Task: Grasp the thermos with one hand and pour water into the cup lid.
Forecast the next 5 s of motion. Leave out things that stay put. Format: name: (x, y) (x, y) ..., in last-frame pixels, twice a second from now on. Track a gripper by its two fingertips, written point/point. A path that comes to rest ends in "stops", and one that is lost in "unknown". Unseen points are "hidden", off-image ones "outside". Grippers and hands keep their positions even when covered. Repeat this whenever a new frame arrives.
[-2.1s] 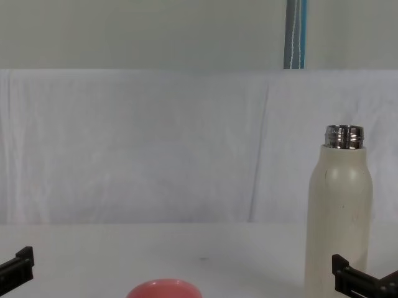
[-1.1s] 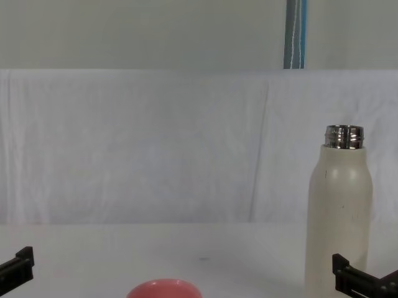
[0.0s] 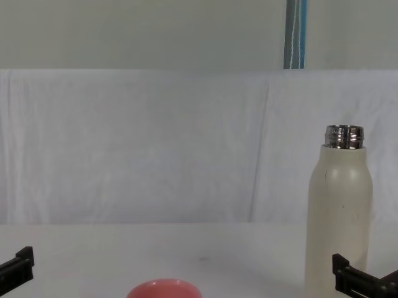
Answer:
right gripper: (336, 263)/(397, 251) (336, 263)/(397, 251) (336, 263)/(397, 251) (337, 259)/(397, 249) (334, 257)/(395, 247) (327, 260)/(386, 250) (323, 259)/(381, 251) (319, 255)/(377, 250) (315, 253)/(373, 248) (310, 251)/(368, 246) (301, 249)/(359, 244)

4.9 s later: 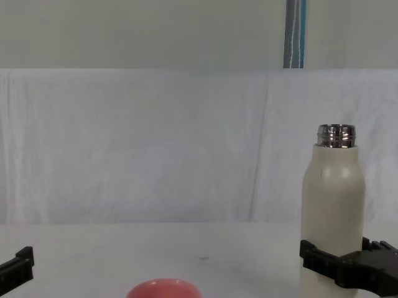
cream thermos with steel neck: (333, 223) (330, 222) (330, 222) (330, 222) (328, 219) (336, 207) (351, 202) (340, 200) (329, 197) (317, 197) (302, 207)
right gripper: (303, 248)/(361, 244) (295, 250)/(352, 245) (295, 250)/(351, 245) (295, 250)/(350, 245) (294, 247)/(348, 242) (302, 236)/(358, 228) (317, 235)/(376, 221) (311, 236)/(368, 212) (304, 237)/(360, 203) (298, 240)/(351, 196) (290, 251)/(337, 197)

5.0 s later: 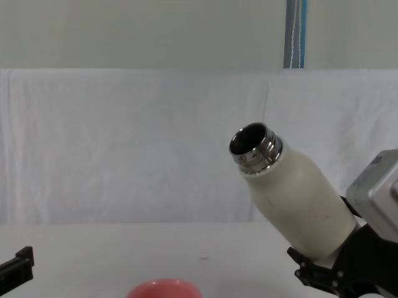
cream thermos with steel neck: (302, 207) (295, 209) (287, 210) (283, 218) (280, 228) (277, 234) (272, 236) (266, 237) (261, 239) stops
right gripper: (290, 251)/(337, 197) (288, 251)/(329, 196) (285, 250)/(321, 195) (286, 256)/(317, 197) (288, 264)/(315, 200) (291, 267)/(312, 200) (289, 267)/(306, 199) (284, 267)/(300, 199) (279, 268)/(293, 199) (280, 268)/(293, 199) (281, 265)/(293, 196)

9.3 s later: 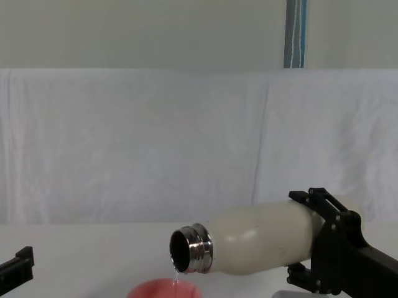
cream thermos with steel neck: (262, 237) (263, 237) (263, 236) (263, 236) (262, 238) (263, 237) (267, 226) (286, 210) (319, 197) (344, 200) (353, 207)
right gripper: (281, 263)/(291, 195) (281, 263)/(291, 195) (282, 262)/(291, 194) (282, 262)/(292, 194) (281, 263)/(291, 195) (281, 263)/(292, 195) (279, 257)/(299, 192) (285, 248)/(320, 191) (299, 237)/(351, 199) (311, 234)/(370, 216) (317, 238)/(377, 226)

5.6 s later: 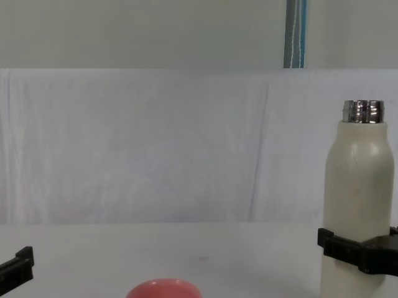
cream thermos with steel neck: (358, 208) (348, 206) (334, 208) (324, 213) (321, 219) (322, 221) (322, 223) (321, 223) (321, 223) (325, 225) (327, 226)
right gripper: (321, 237)/(380, 230) (311, 233)/(368, 230) (298, 236)/(354, 232) (289, 241)/(343, 236) (286, 248)/(341, 242) (286, 249)/(341, 242) (286, 249)/(341, 243) (285, 250)/(343, 243) (290, 254)/(347, 247) (302, 260)/(356, 252) (311, 264)/(363, 254)

